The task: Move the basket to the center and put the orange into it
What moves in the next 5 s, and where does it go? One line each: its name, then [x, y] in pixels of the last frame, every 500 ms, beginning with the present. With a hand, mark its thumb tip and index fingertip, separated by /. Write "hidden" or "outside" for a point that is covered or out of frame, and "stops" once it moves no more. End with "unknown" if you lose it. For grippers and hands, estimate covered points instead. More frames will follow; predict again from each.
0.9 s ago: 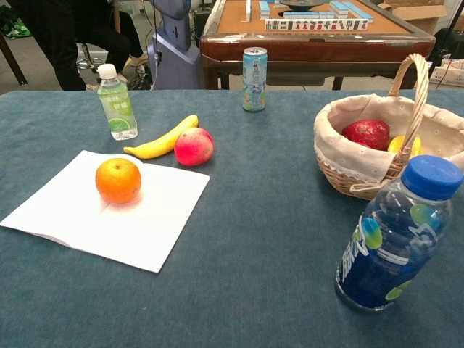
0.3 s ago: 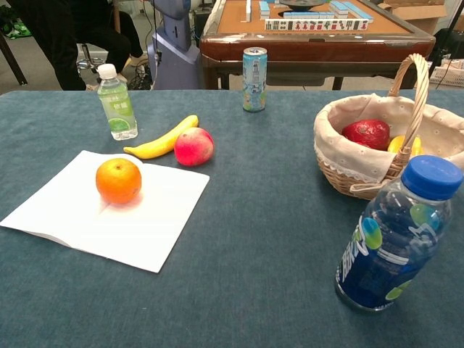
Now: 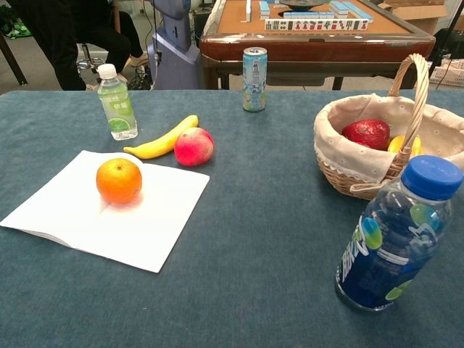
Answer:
wicker basket with cloth liner: [394, 141] [394, 141] [394, 141] [395, 142] [397, 142] [394, 123] [331, 114] [274, 126] [269, 130] stops
dark red apple: [368, 137] [368, 137] [368, 137] [369, 137] [379, 135] [386, 115] [331, 107] [281, 120] [278, 126] stops
red-yellow apple: hidden hidden hidden hidden [360, 146] [356, 131] [297, 120] [247, 131] [242, 134] stops
yellow fruit: [405, 149] [405, 149] [405, 149] [406, 150] [412, 153] [417, 134] [353, 128] [297, 141] hidden hidden hidden
right robot hand: outside outside [423, 102]/[357, 43] [412, 104]/[386, 75] [402, 109]/[397, 93] [381, 89]/[377, 70] [309, 76]/[310, 58] [246, 91]/[245, 74] [234, 93]/[206, 46] [281, 68]/[253, 8] outside

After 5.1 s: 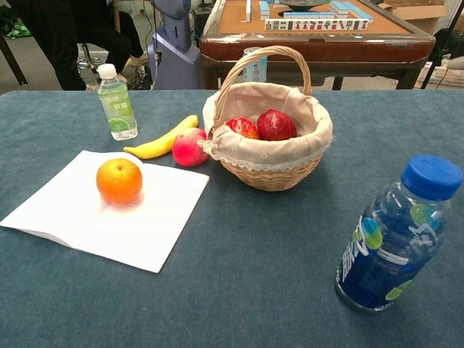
orange: [119, 181] [119, 181] [119, 181] [119, 181] [123, 169] [144, 135] [183, 129] [161, 105] [188, 79] [219, 85] [255, 117]
left robot hand: outside [13, 156]/[47, 95] [72, 186]/[115, 130] [98, 197]/[134, 152] [111, 184]/[133, 144] [129, 153]/[152, 106] [170, 147]/[192, 100] [152, 120]/[167, 80] [182, 91]/[190, 54] [213, 91]/[220, 58] [207, 91]/[212, 42]

